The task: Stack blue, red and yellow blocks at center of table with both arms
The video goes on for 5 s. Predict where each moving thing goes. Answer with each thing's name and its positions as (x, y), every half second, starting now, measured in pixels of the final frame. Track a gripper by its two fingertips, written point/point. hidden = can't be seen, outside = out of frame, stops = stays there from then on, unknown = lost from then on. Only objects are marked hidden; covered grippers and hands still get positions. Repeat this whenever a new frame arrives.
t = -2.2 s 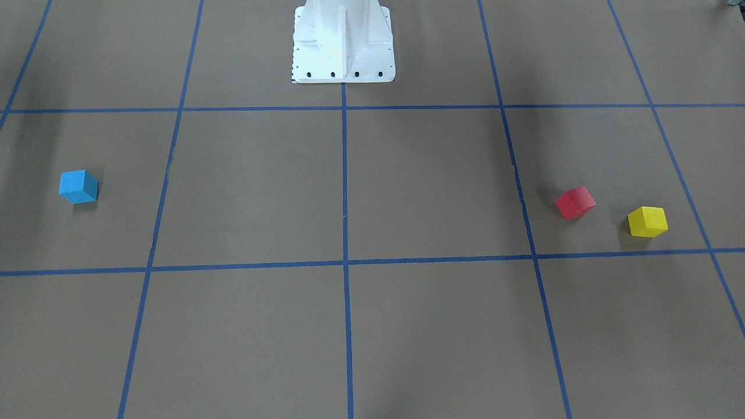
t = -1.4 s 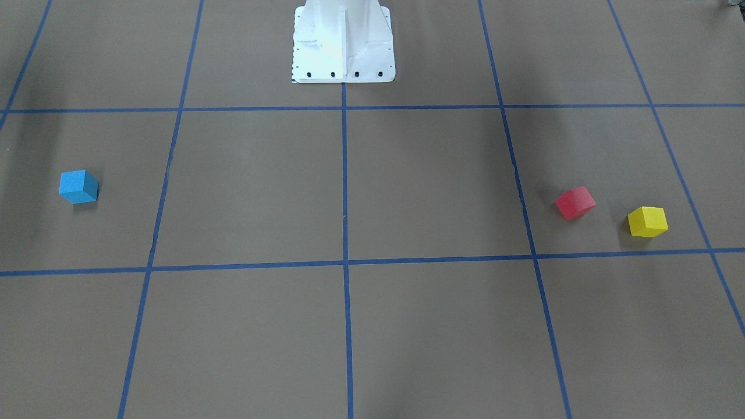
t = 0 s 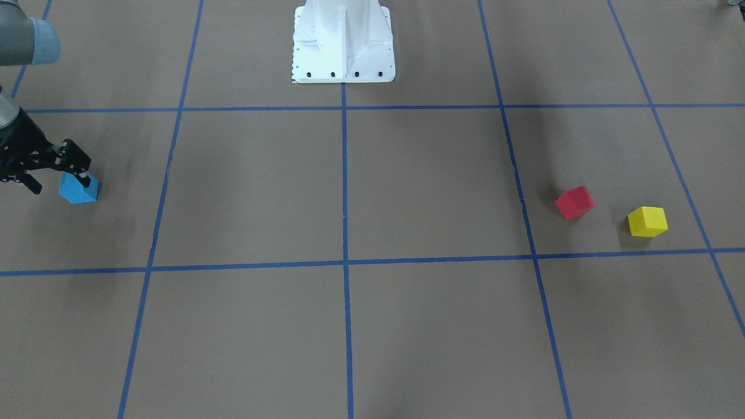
blue block: (78, 186) (79, 186) (85, 187) (169, 192) (249, 197) (300, 197) (342, 198) stops
robot's left gripper: outside outside outside outside outside outside outside outside outside/(704, 174) (652, 188)/(617, 192) (602, 197)/(569, 206)
robot's right gripper: (84, 188)/(38, 194) (91, 188)/(49, 194) (90, 189)/(66, 193) (138, 199)/(112, 203) (273, 200)/(248, 201) (346, 201)/(323, 201) (362, 199)/(331, 199) (359, 205)/(316, 203) (218, 225)/(163, 229) (17, 222)/outside outside

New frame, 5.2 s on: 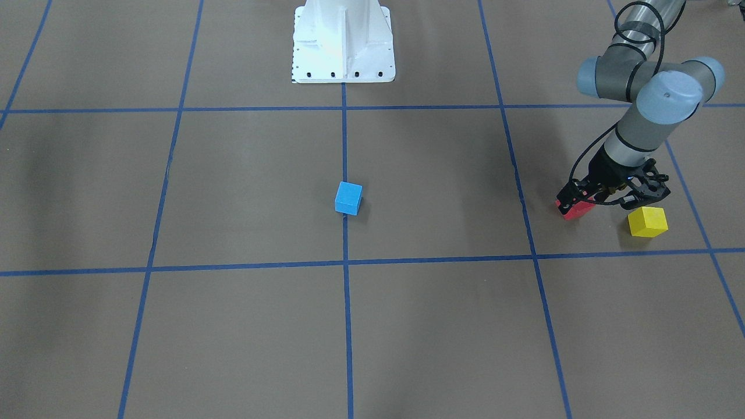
red block: (575, 203) (563, 197) (528, 191) (452, 184) (391, 180) (356, 180) (348, 184) (349, 188) stops
robot's left gripper: (595, 203)/(562, 213) (572, 207)/(552, 211) (545, 197)/(523, 201) (457, 189)/(432, 190) (387, 189)/(362, 187) (367, 186)/(342, 182) (359, 195)/(335, 190) (360, 198)/(336, 192) stops

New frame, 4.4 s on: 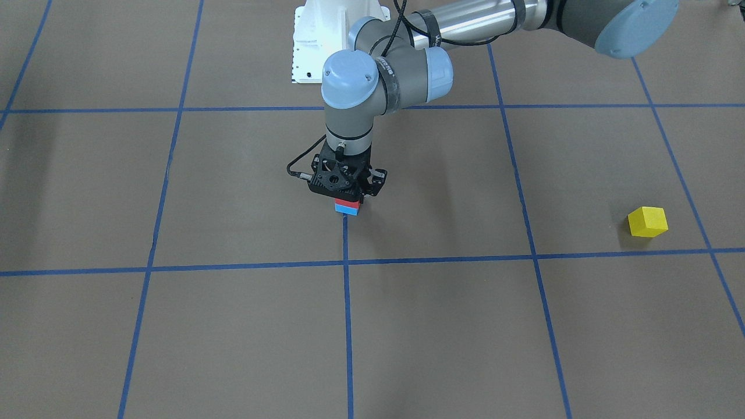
yellow block: (647, 222) (647, 222) (647, 222) (647, 222) (647, 222) (647, 222) (647, 222) (647, 222) (647, 222) (647, 222) (616, 224)
robot's left gripper: (359, 202)/(336, 196) (360, 202)/(337, 196) (360, 202)/(337, 196) (361, 203)/(335, 195) (375, 200)/(333, 188) (492, 202)/(446, 193) (656, 209)/(608, 201) (701, 217)/(657, 208) (688, 220)/(647, 214) (657, 217)/(619, 212) (639, 220)/(616, 216)

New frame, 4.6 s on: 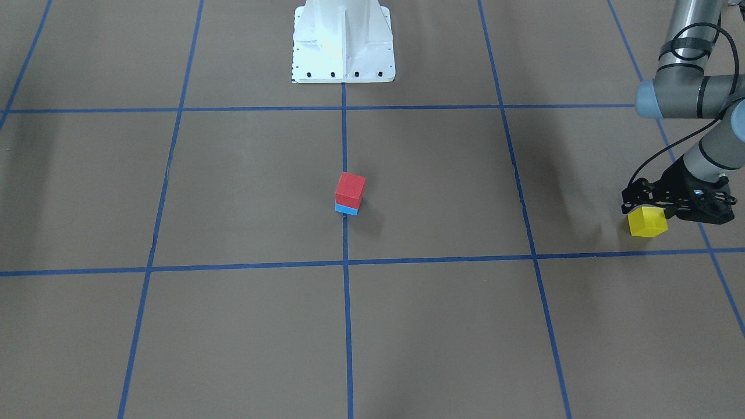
yellow block: (647, 222) (613, 224) (578, 225) (502, 209) (399, 182) (371, 182) (348, 181) stops
robot's left gripper: (655, 217)/(618, 212) (637, 221)/(614, 217) (607, 230)/(582, 225) (520, 209)/(493, 200) (405, 179)/(380, 169) (365, 180)/(340, 170) stops

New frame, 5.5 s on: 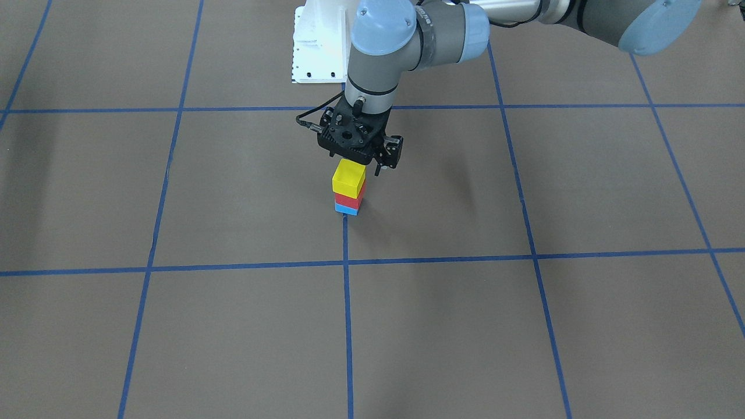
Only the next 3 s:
robot's left gripper: (377, 174)/(336, 157) (480, 183)/(435, 167) (674, 201)/(623, 184) outside outside outside outside

